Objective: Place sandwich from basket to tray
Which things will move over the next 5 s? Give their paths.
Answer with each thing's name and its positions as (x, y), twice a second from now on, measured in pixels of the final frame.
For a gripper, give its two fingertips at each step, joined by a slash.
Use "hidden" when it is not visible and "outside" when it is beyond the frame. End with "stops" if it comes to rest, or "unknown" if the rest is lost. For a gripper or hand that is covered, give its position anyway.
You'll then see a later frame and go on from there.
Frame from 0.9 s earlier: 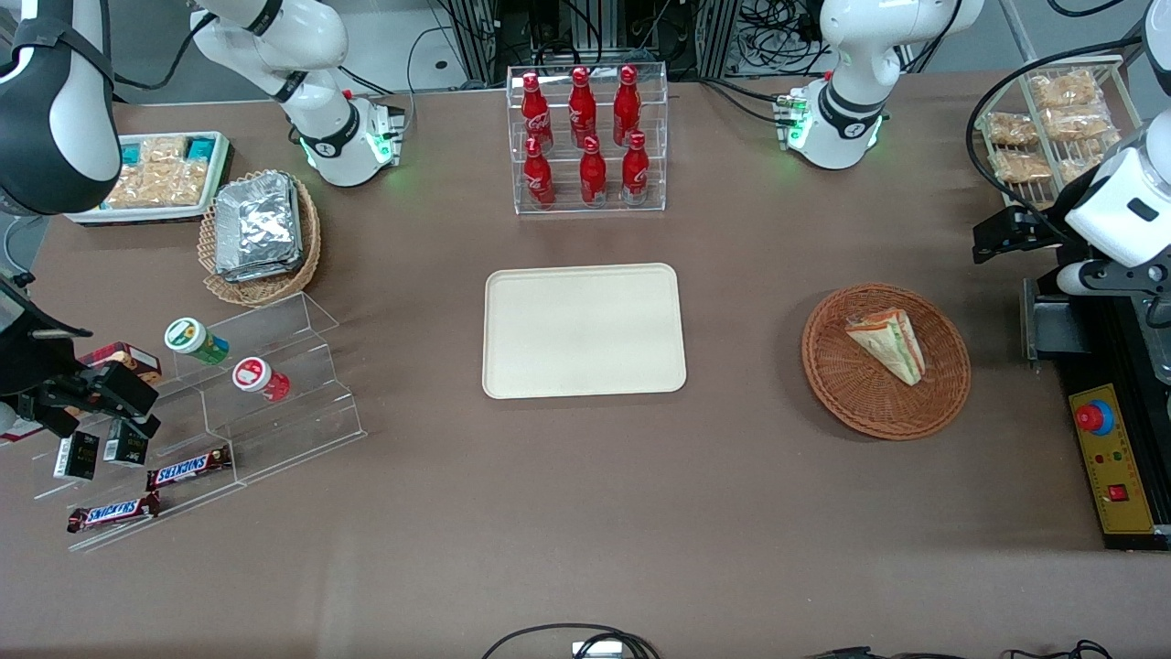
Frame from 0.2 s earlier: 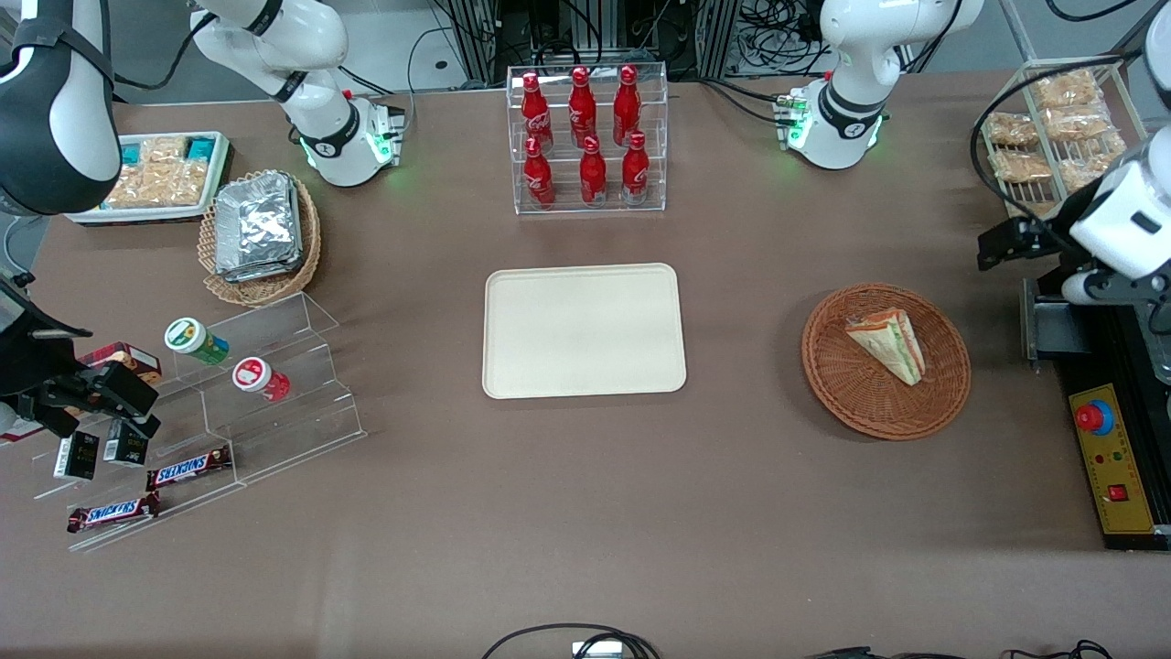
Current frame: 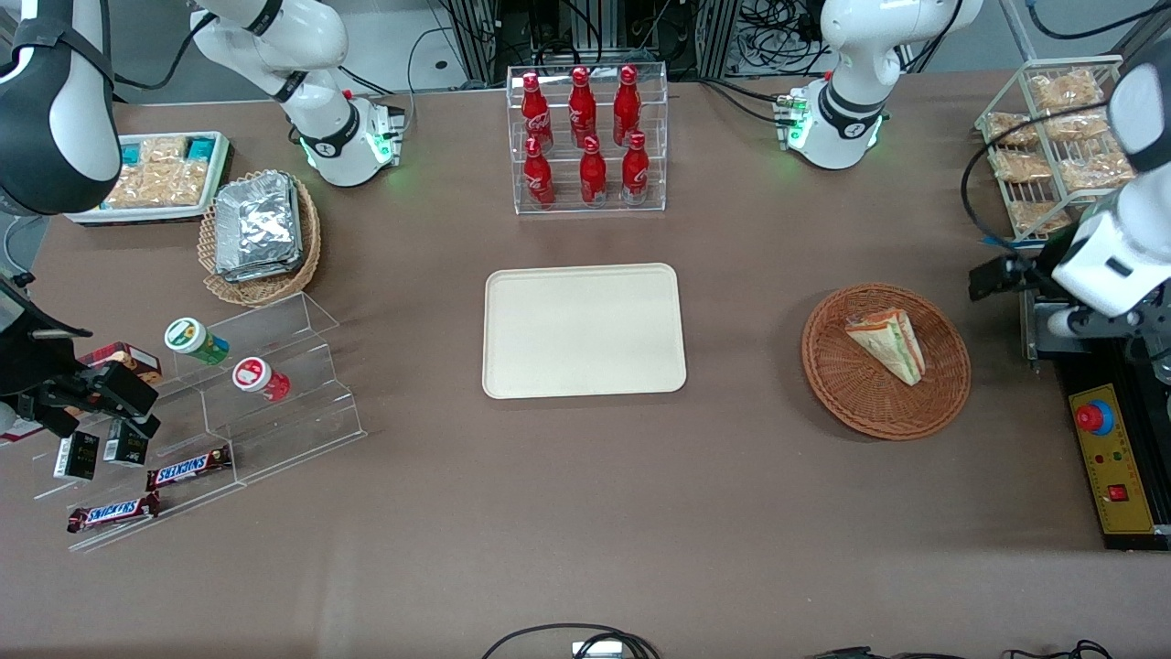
wrapped triangular sandwich: (889, 342) (889, 342) (889, 342) (889, 342) (889, 342) (895, 344) (922, 346) (908, 352) (807, 358) (718, 337) (652, 321)
gripper: (975, 292)/(1045, 290) (935, 329)/(990, 314) (900, 337)/(943, 315) (881, 334)/(920, 312) (871, 343)/(906, 322) (880, 341)/(893, 332) (912, 338)/(921, 333) (895, 344)/(906, 338) (791, 344)/(804, 340) (699, 320)/(711, 319) (633, 298)/(644, 299)

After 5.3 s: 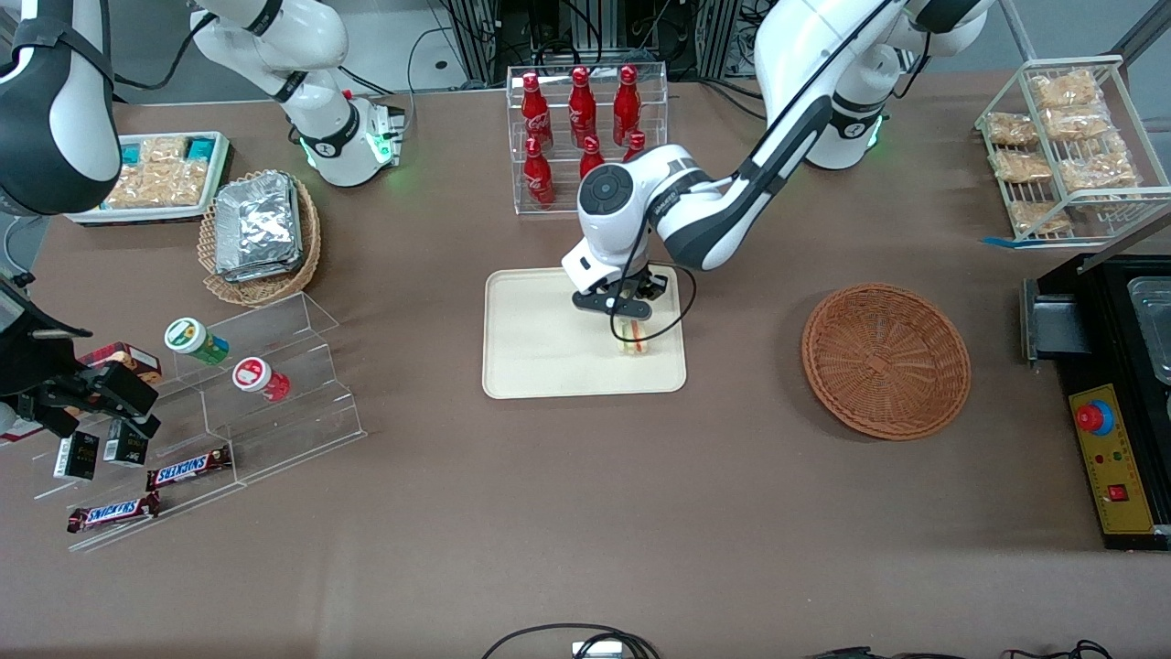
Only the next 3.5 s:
gripper: (626, 298)/(636, 300) (634, 301)/(643, 303) (628, 301)/(655, 304) (629, 322)/(677, 322) (692, 363)/(744, 350) (783, 372)/(839, 349) (896, 333)/(963, 316) (969, 284)/(1047, 286)

